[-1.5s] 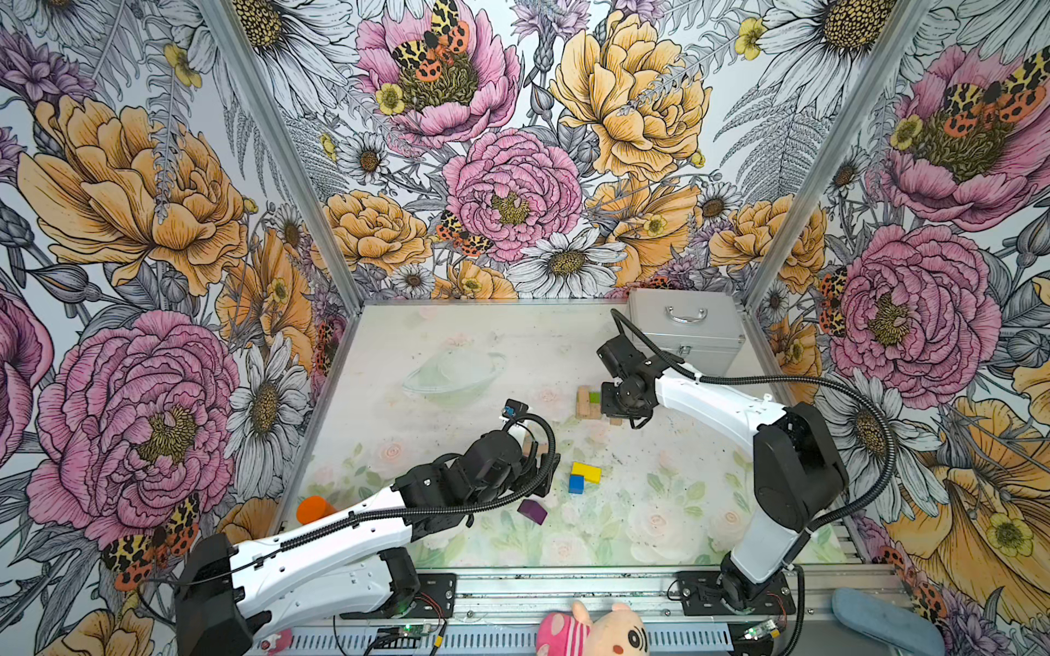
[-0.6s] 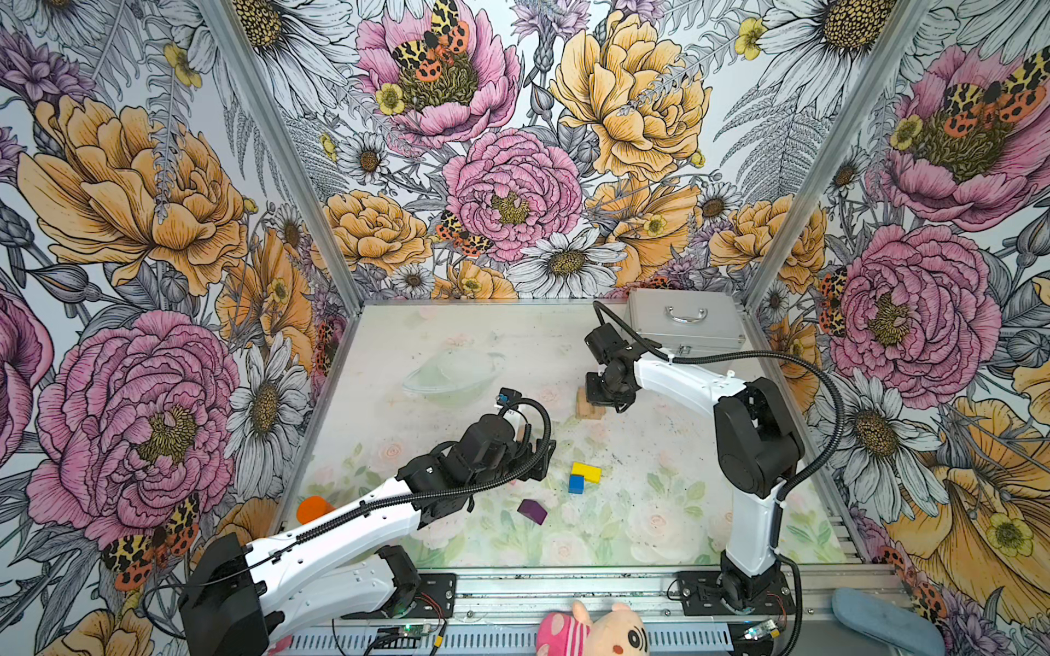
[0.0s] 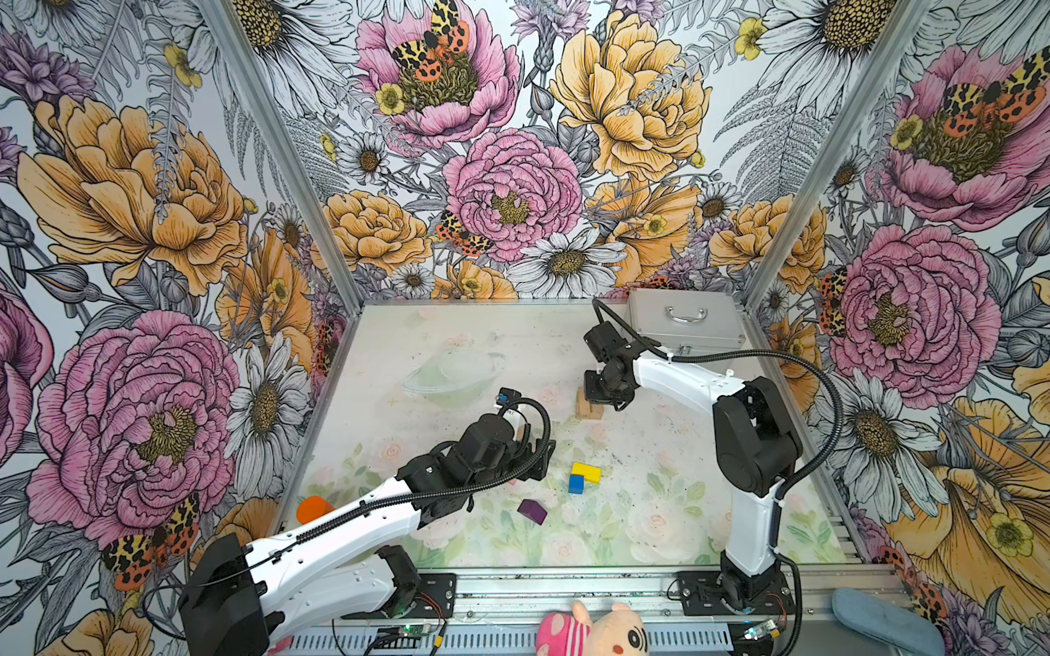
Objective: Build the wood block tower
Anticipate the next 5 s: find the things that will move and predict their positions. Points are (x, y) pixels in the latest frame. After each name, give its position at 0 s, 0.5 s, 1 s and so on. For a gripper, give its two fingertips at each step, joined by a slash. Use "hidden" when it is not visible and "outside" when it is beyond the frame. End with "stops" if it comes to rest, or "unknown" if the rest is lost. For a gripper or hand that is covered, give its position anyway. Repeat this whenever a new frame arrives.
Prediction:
robot's left gripper: (514, 432)/(554, 444) (514, 432)/(554, 444) (513, 430)/(553, 442) (508, 431)/(547, 443) (503, 437)/(541, 449) (497, 438)/(536, 449) (495, 439)/(533, 449) (494, 439)/(533, 449) (494, 439)/(533, 449) (493, 438)/(532, 449) (486, 444)/(525, 451)

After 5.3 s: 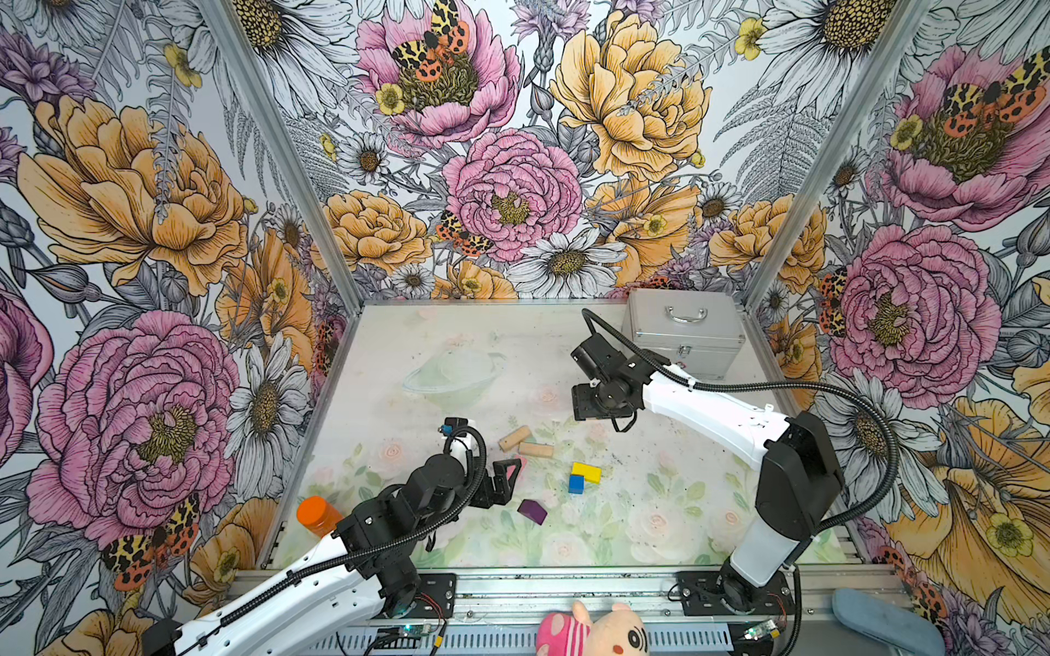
robot's left gripper: (480, 460)/(519, 464) (479, 492)/(518, 495) (491, 505)/(529, 517) (490, 504)/(528, 518) (489, 503)/(527, 517) (489, 502)/(527, 516) (489, 500)/(526, 515) (488, 499)/(524, 514) (484, 496)/(521, 511) (480, 491)/(517, 505) (489, 482)/(527, 498)
robot's right gripper: (578, 410)/(607, 408) (557, 428)/(586, 423) (514, 438)/(545, 428) (501, 441)/(532, 428) (501, 448)/(532, 432) (501, 451)/(531, 433) (502, 447)/(533, 430) (503, 445)/(534, 430) (506, 442)/(533, 429) (511, 438)/(538, 425) (528, 402)/(556, 393)

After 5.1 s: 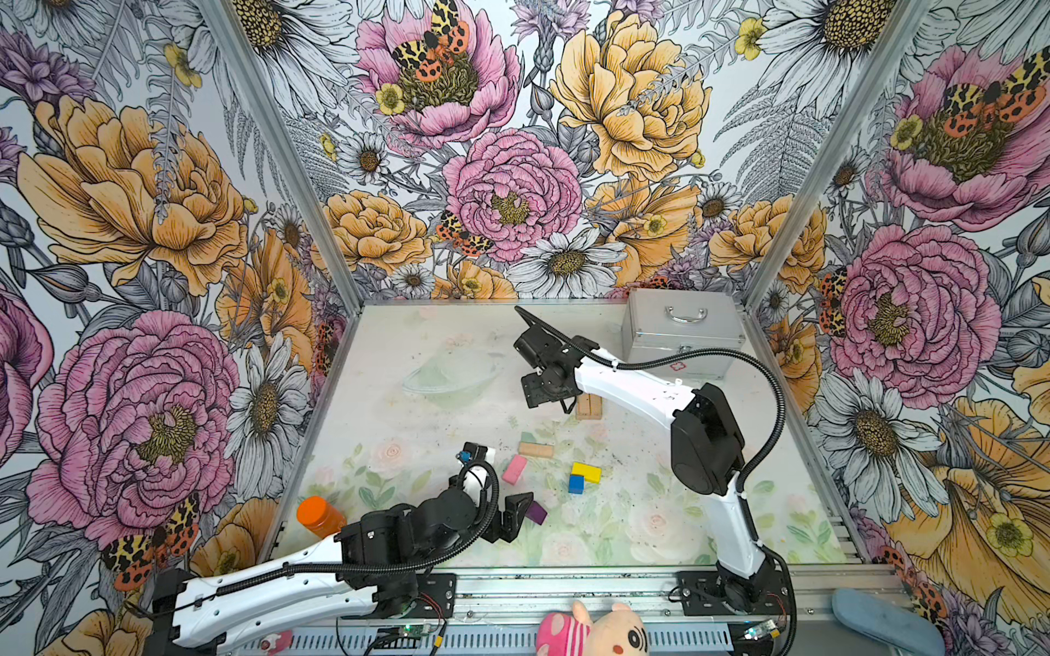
robot's left gripper: (493, 480)/(532, 496) (514, 466)/(553, 483) (523, 459)/(560, 477) (523, 457)/(560, 475) (523, 457)/(559, 475) (522, 456)/(559, 474) (520, 456)/(557, 474) (515, 456)/(552, 473) (515, 478)/(552, 496) (517, 497)/(557, 519) (517, 491)/(559, 512)
robot's right gripper: (534, 395)/(564, 387) (570, 388)/(599, 384) (572, 389)/(602, 388) (575, 392)/(604, 391) (576, 391)/(605, 391) (575, 391)/(605, 392) (573, 387)/(607, 388) (579, 381)/(614, 383) (587, 416)/(624, 415) (595, 427)/(633, 426) (593, 424)/(631, 424)

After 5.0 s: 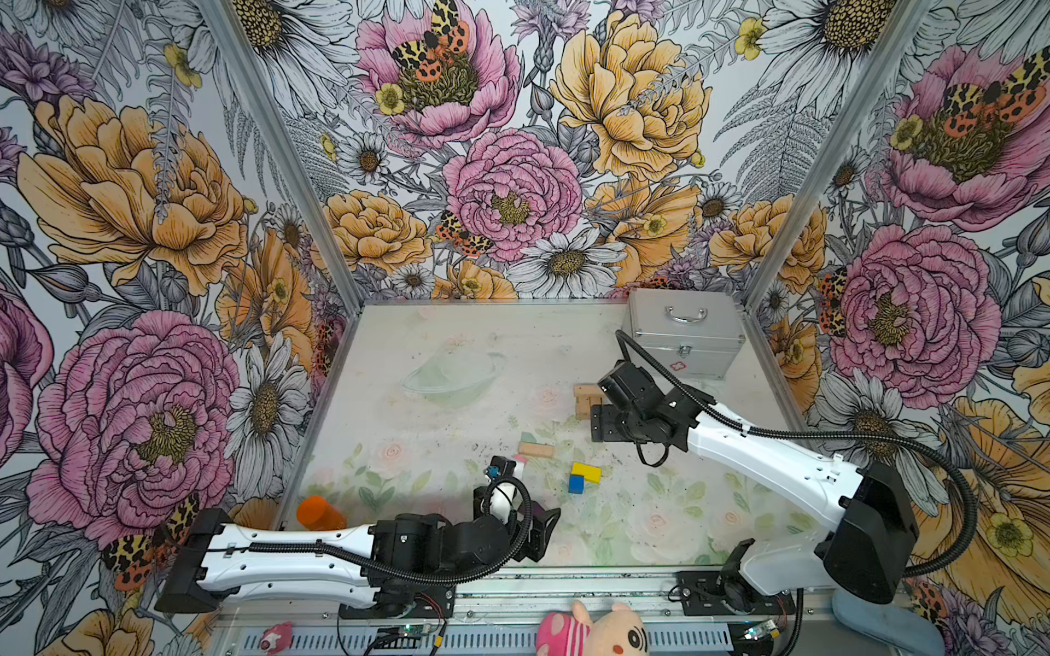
robot's left gripper: (517, 491)/(559, 512) (505, 481)/(547, 497) (479, 454)/(523, 455) (496, 430)/(539, 430) (494, 427)/(535, 428) (474, 449)/(513, 448) (468, 460)/(504, 458) (469, 465)/(505, 465) (471, 466)/(507, 470) stops
robot's right gripper: (593, 424)/(632, 424) (590, 425)/(628, 424) (596, 431)/(633, 429) (608, 433)/(645, 433) (609, 441)/(646, 443) (571, 427)/(607, 428) (545, 426)/(581, 425) (535, 415)/(571, 414) (534, 419)/(571, 419) (524, 420)/(561, 421) (524, 431)/(563, 433)

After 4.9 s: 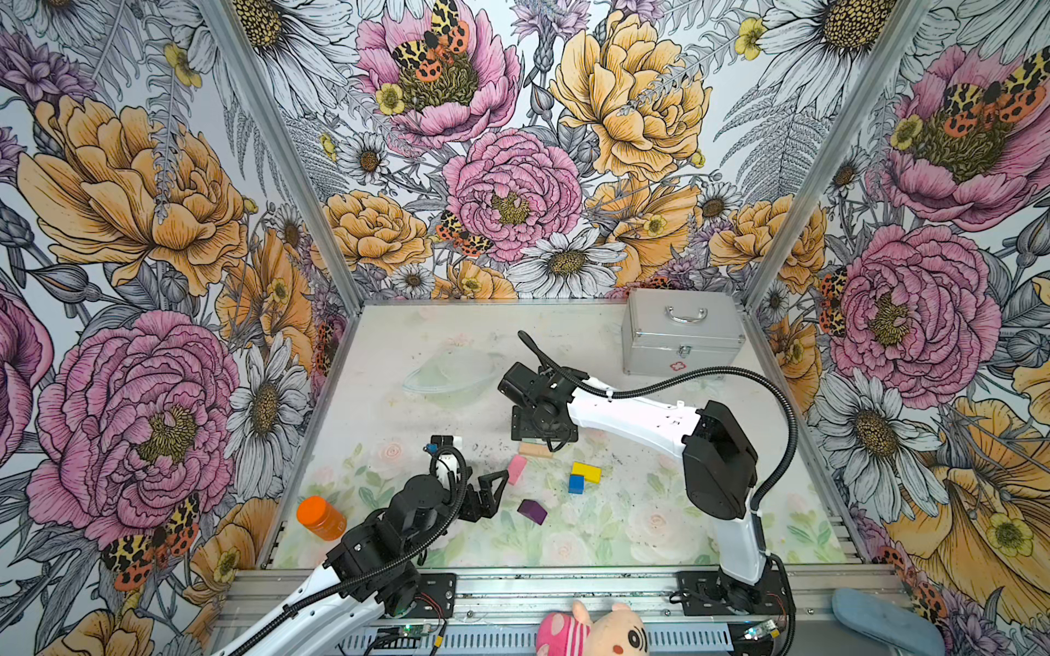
robot's right gripper: (523, 430)/(561, 431) (525, 438)/(564, 441) (519, 441)/(558, 445) (521, 444)/(559, 448) (522, 446)/(560, 449) (522, 446)/(559, 449) (520, 446)/(557, 449) (517, 444)/(555, 448) (517, 447)/(552, 451) (519, 449)/(550, 451) (526, 442)/(557, 444)

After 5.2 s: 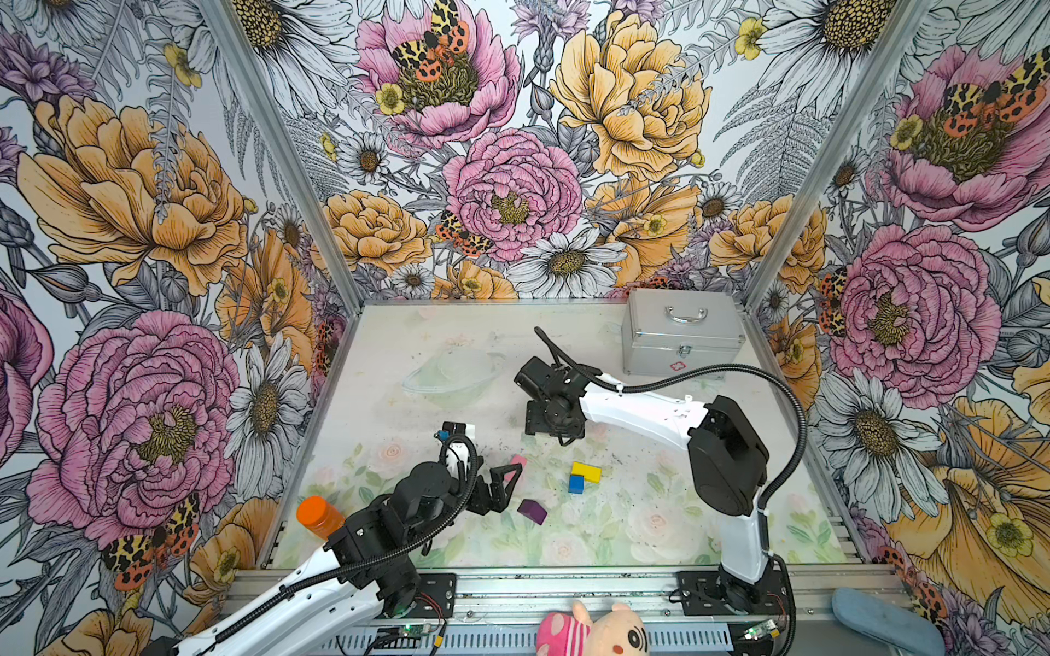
robot's left gripper: (484, 459)/(521, 468) (506, 431)/(545, 442) (514, 420)/(554, 433) (513, 419)/(554, 431) (513, 416)/(554, 429) (514, 417)/(555, 429) (515, 415)/(556, 428) (514, 414)/(555, 426) (517, 424)/(559, 439) (520, 469)/(563, 490) (520, 489)/(563, 507)
robot's right gripper: (535, 425)/(567, 428) (577, 401)/(608, 406) (578, 401)/(609, 404) (575, 399)/(605, 401) (575, 400)/(605, 402) (576, 399)/(606, 401) (573, 400)/(607, 401) (574, 390)/(609, 393) (590, 404)/(623, 404) (605, 441)/(638, 439) (606, 463)/(638, 460)

